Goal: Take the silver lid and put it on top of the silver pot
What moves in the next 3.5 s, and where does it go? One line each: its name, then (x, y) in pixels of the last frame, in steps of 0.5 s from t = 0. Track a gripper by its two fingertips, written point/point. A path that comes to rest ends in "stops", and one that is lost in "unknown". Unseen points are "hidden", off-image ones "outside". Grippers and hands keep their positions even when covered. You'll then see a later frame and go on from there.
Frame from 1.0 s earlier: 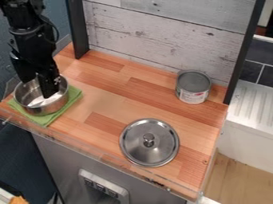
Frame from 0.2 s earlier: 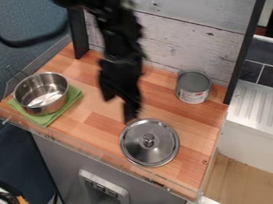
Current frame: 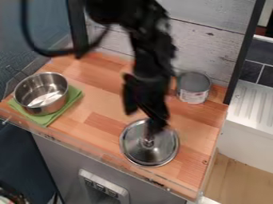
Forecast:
silver pot lid: (149, 142) (149, 142) (147, 141) (137, 119) (95, 91) (45, 86) (35, 87) (40, 90)
black robot gripper: (131, 114)/(150, 135) (140, 131)/(159, 154) (142, 142)/(148, 146) (132, 119)/(138, 124) (90, 93)/(96, 96) (39, 87)/(46, 90) (30, 90)/(37, 91) (35, 92)/(42, 94)

